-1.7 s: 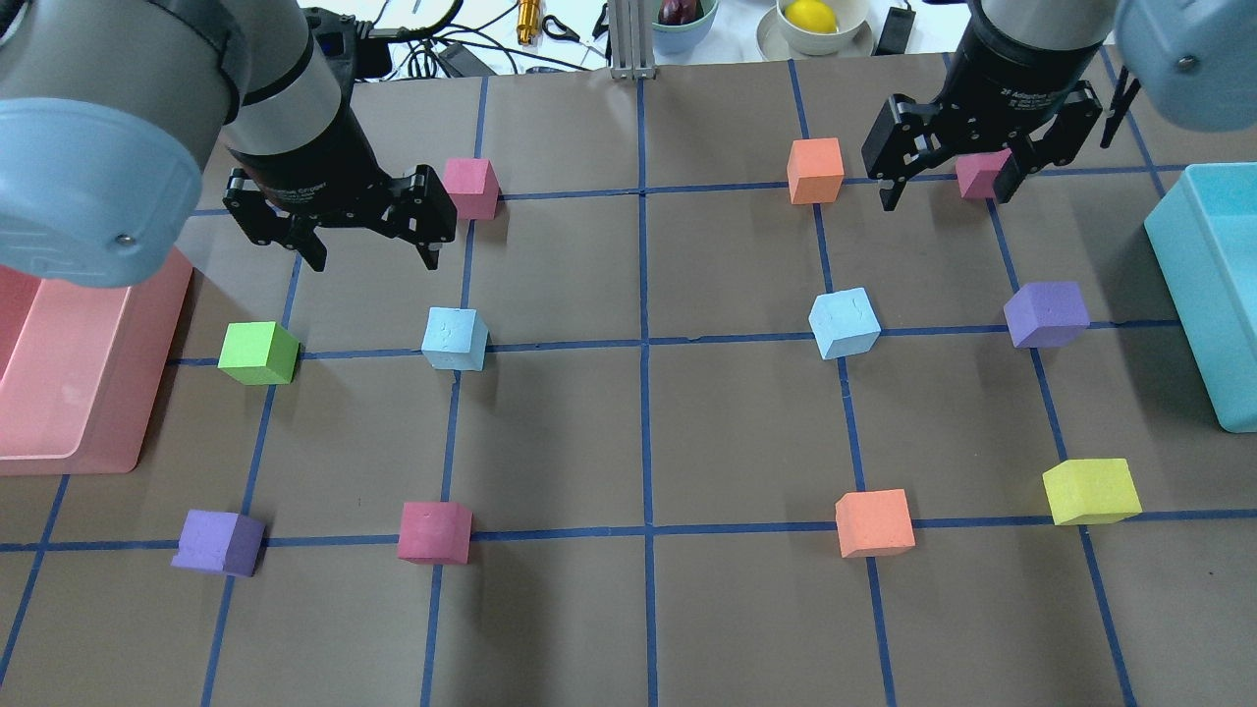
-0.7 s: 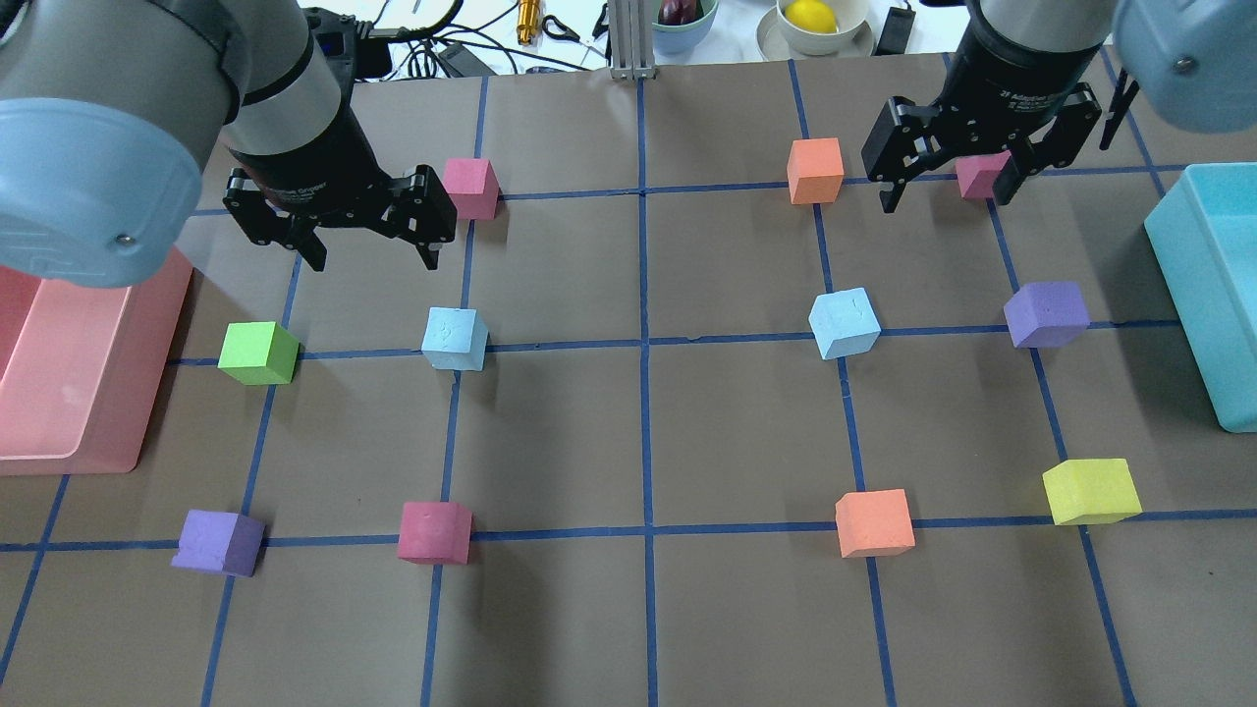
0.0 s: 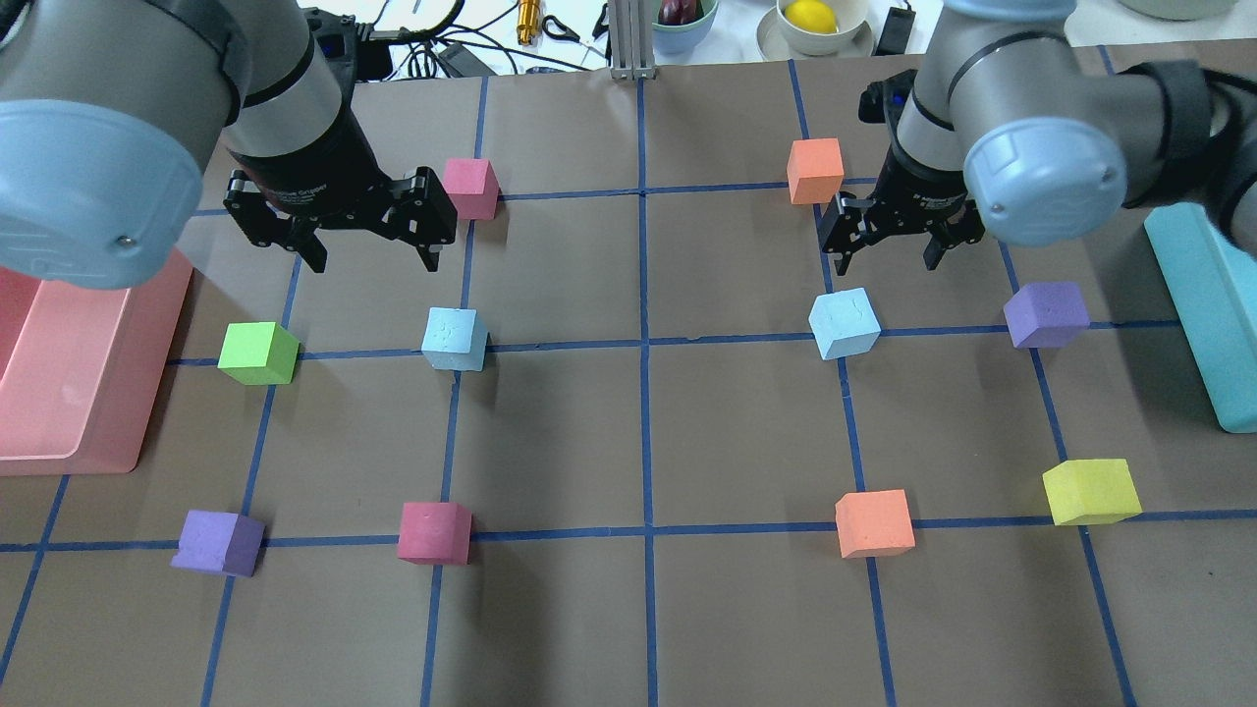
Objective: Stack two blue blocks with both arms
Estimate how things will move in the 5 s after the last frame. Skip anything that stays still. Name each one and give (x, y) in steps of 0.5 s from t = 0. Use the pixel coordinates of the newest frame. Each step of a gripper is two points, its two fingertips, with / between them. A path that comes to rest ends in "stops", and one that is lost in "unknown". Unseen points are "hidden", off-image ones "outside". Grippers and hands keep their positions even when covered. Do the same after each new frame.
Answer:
light blue block: (845, 322) (845, 322) (845, 322) (844, 320) (841, 306) (790, 244) (710, 210) (658, 205) (650, 217) (650, 226) (650, 228)
robot's right gripper: (843, 266)/(926, 262) (820, 300)/(892, 296) (815, 317)/(884, 312) (815, 329)/(879, 323) (827, 309)/(867, 304) (779, 224)/(821, 222) (693, 193)/(730, 194) (640, 203)/(675, 206) (635, 216)/(669, 219) (629, 226)/(681, 230) (631, 205)/(697, 211)

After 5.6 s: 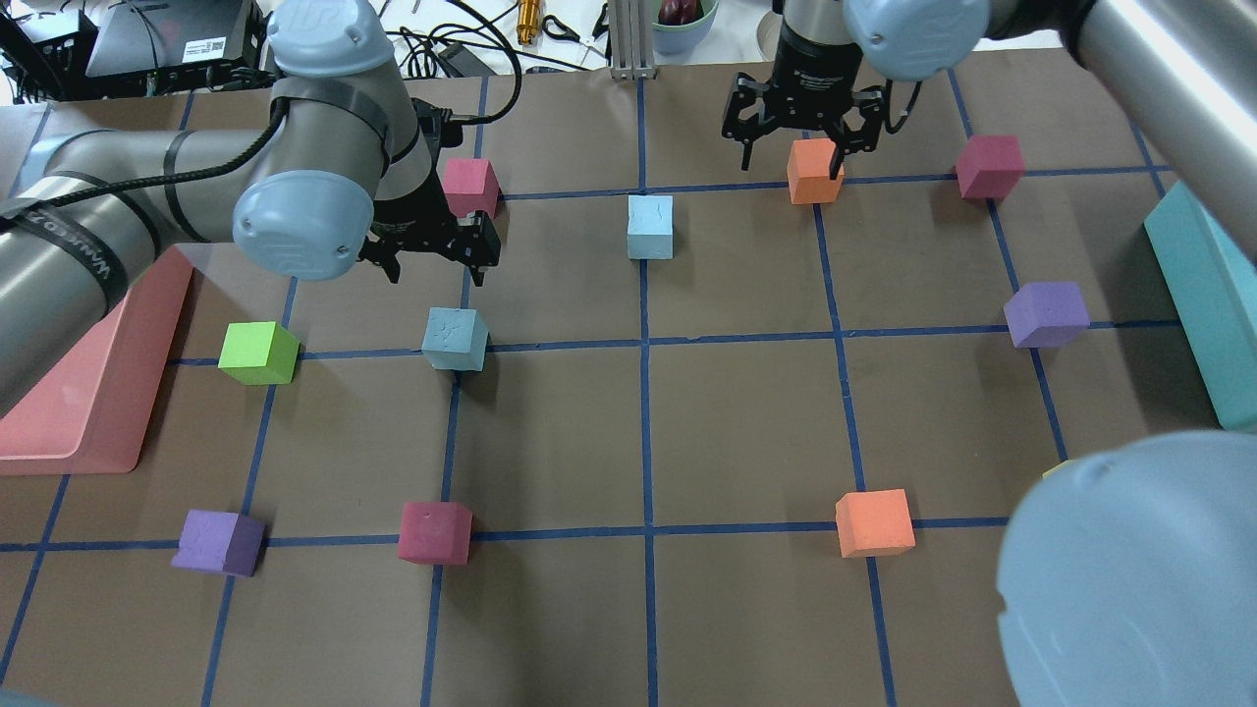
light blue block: (454, 338) (454, 338) (453, 334) (464, 312) (527, 250) (590, 187) (621, 188) (640, 192) (642, 194) (650, 194) (654, 197)
robot's left gripper: (400, 277)/(477, 279) (412, 315)/(481, 317) (426, 343)/(486, 345) (437, 318)/(478, 318) (483, 228)/(525, 227) (571, 188)/(609, 190) (605, 190)/(642, 195) (621, 197)/(659, 201) (622, 198)/(660, 201) (629, 199)/(667, 199) (640, 206)/(677, 204)
robot's right gripper: (751, 167)/(831, 175) (834, 223)/(931, 228) (843, 234)/(943, 239) (848, 248)/(950, 250) (853, 247)/(956, 245) (858, 235)/(961, 233) (868, 229)/(972, 228) stops

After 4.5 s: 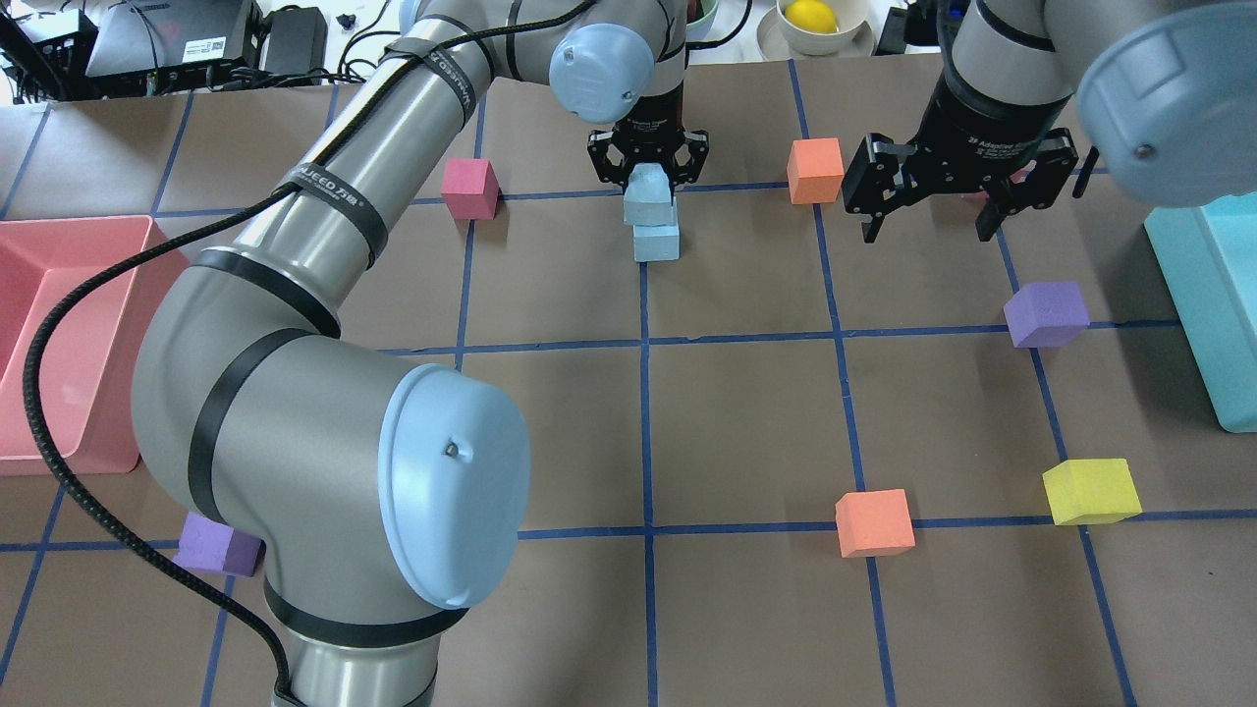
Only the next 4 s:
robot's left gripper: (629, 199)/(667, 199) (640, 206)/(677, 204) (632, 216)/(678, 213) (620, 202)/(688, 198) (603, 175)/(681, 171) (561, 155)/(656, 155) (486, 234)/(587, 232) (427, 294)/(527, 291) (344, 267)/(445, 270)

